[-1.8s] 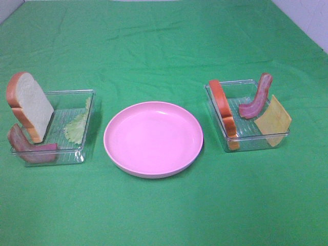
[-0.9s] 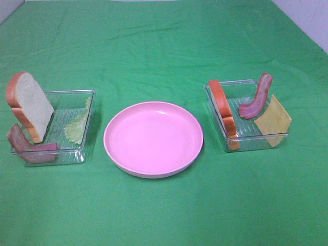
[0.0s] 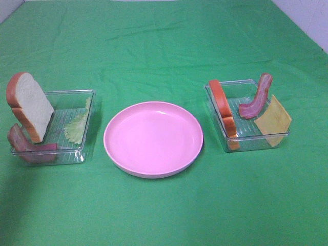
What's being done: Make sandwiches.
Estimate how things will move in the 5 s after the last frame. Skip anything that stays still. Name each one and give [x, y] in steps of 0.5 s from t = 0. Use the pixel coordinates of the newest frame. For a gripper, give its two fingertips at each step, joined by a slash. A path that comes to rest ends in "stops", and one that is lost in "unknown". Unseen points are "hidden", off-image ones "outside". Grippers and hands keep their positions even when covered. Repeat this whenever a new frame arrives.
white bread slice: [30, 107] [30, 107] [30, 107] [30, 107] [30, 105] [35, 90] [84, 78] [134, 66] [170, 101] [169, 115] [169, 128]
black robot gripper: outside outside [1, 97]/[49, 90] [5, 106]/[48, 100] [19, 101]/[33, 99] [23, 85]/[38, 83] [72, 73]/[86, 70] [121, 60]/[135, 58] [158, 96]/[172, 93] [160, 106]/[174, 105] [161, 117]/[176, 116]

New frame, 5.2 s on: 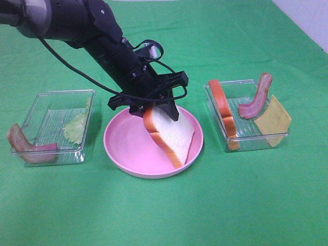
white bread slice: [169, 134] [160, 135] [155, 140] [154, 143] stops
green lettuce leaf: [78, 125] [78, 125] [78, 125] [78, 125] [78, 125] [78, 125] [78, 125] [77, 125] [77, 125] [78, 121] [91, 78]
black robot gripper: [162, 121]/[176, 121] [138, 105]/[177, 103] [111, 58]/[160, 61] [80, 50]/[131, 55] [50, 80]/[100, 81] [46, 99]/[95, 97] [61, 113]/[107, 107] [75, 115]/[101, 111] [80, 111]/[93, 110] [82, 106]/[87, 106] [85, 67]/[90, 67]

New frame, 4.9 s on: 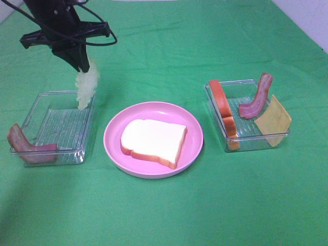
green lettuce leaf: [87, 83] [120, 48] [142, 80] [163, 116] [168, 138] [157, 141] [150, 142] stops
black robot gripper: [81, 72]/[86, 72] [109, 36]/[114, 35] [130, 68]/[135, 68] [151, 105]/[155, 105] [153, 125]/[161, 127] [136, 120]/[160, 129] [108, 103]/[145, 116] [63, 68]/[109, 82] [21, 71]/[57, 81] [0, 110]/[21, 114] [0, 125]/[30, 126]

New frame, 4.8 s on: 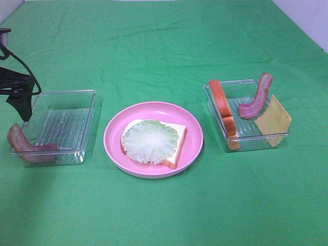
black robot gripper: [0, 120]/[27, 121] [0, 131]/[34, 133] [0, 137]/[38, 139] [0, 139]/[41, 142] [3, 143]/[36, 145] [7, 145]/[27, 145] [10, 144]/[24, 144] [13, 143]/[20, 143] [14, 142]/[19, 142] stops

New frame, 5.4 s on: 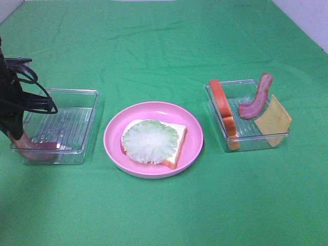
bacon strip: [29, 146] [30, 147] [31, 143] [30, 102] [87, 63] [149, 105] [149, 123] [145, 139] [144, 141] stops
black robot gripper: [13, 139]/[18, 140] [14, 141]/[19, 142] [14, 135]/[19, 135] [27, 93]/[31, 92] [77, 52]/[81, 50] [146, 97]/[150, 95] [138, 115]/[142, 115] [124, 128]/[130, 129] [89, 91]/[115, 102] [54, 55]/[99, 74] [11, 53]/[65, 67]

